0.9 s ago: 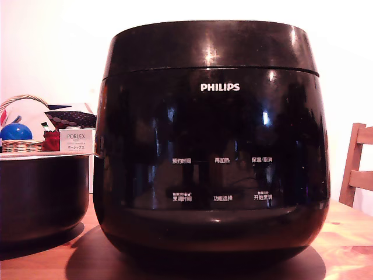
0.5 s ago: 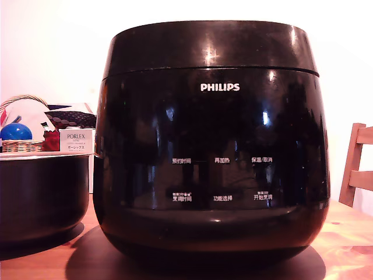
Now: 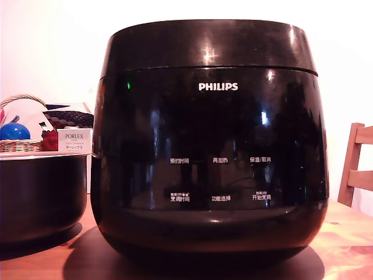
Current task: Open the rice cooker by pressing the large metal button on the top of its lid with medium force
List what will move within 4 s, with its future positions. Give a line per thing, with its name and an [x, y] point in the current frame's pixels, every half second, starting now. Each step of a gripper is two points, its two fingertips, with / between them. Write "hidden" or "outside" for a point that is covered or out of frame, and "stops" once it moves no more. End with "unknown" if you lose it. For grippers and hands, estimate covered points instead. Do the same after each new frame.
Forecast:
black rice cooker lid: [210, 47] [210, 47] [210, 47] [210, 47] [210, 47] [210, 47] [210, 47] [207, 41] [202, 33]
black robot gripper: outside outside outside [213, 15]/[215, 9] [208, 26]/[211, 22] [215, 26]/[218, 23] [222, 27]/[225, 24] outside outside

